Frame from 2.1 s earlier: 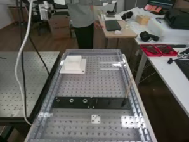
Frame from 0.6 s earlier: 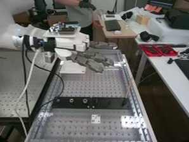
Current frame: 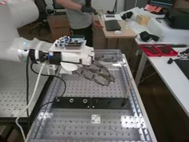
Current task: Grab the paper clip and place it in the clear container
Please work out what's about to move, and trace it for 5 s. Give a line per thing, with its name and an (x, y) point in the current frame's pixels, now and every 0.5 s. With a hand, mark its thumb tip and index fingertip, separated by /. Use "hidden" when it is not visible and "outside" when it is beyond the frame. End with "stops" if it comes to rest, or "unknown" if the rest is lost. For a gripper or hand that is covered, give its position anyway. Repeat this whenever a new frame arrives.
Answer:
five-fingered robot hand: (116, 59)/(113, 79) (110, 70)/(113, 84) (111, 79)/(113, 89) (117, 88)/(114, 95) (120, 90)/(112, 99) (119, 92)/(110, 102) (118, 95)/(108, 105) (118, 97)/(108, 106) (117, 98)/(108, 108) (118, 100)/(109, 110) (117, 102)/(108, 112)
human hand in black glove on the left: (95, 10)/(97, 14) (96, 13)/(98, 17) (96, 15)/(98, 20) (97, 18)/(99, 23) (98, 20)/(99, 24) (98, 23)/(99, 26) (99, 24)/(99, 28) (99, 25)/(100, 28) (99, 26)/(100, 29) (99, 27)/(100, 30) (99, 28)/(100, 31)

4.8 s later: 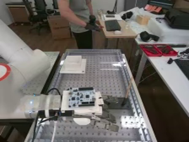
small metal paper clip: hidden hidden hidden hidden hidden hidden hidden hidden (114, 89) (111, 49) (110, 29)
five-fingered robot hand: (118, 101)/(109, 111) (117, 103)/(108, 113) (117, 104)/(109, 113) (118, 104)/(109, 113) (119, 104)/(110, 113) (118, 104)/(109, 112) (116, 104)/(108, 111) (116, 103)/(109, 108) (117, 87)/(109, 92) (112, 48)/(107, 51) (110, 27)/(108, 30)
human hand in black glove on the left: (99, 27)/(100, 31) (99, 28)/(100, 32) (99, 28)/(100, 32) (99, 29)/(100, 32) (100, 29)/(100, 32) (100, 29)/(100, 32) (100, 29)/(100, 32) (100, 27)/(100, 30) (100, 19)/(100, 21) (99, 9)/(99, 11) (100, 8)/(100, 9)

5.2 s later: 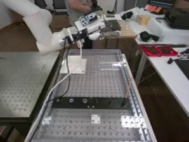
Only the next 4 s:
small metal paper clip: (111, 28) (118, 37) (119, 48) (116, 58) (114, 64) stops
five-fingered robot hand: (112, 26)/(110, 29) (119, 35)/(117, 39) (120, 45)/(120, 50) (118, 48)/(122, 54) (115, 40)/(121, 45) (111, 24)/(116, 27) (108, 22)/(113, 25) (106, 20)/(112, 23) (104, 17)/(111, 22)
human hand in black glove on the left: (101, 9)/(101, 10) (103, 13)/(103, 15) (103, 16)/(103, 18) (101, 13)/(102, 16) (99, 7)/(100, 9) (96, 0)/(97, 3) outside outside outside
human hand, bare on the right: (99, 24)/(104, 27) (98, 24)/(103, 27) (99, 23)/(104, 26) (102, 23)/(107, 24) (104, 22)/(110, 23) (104, 22)/(110, 23) (104, 22)/(110, 23) (105, 22)/(112, 24) (106, 22)/(113, 24)

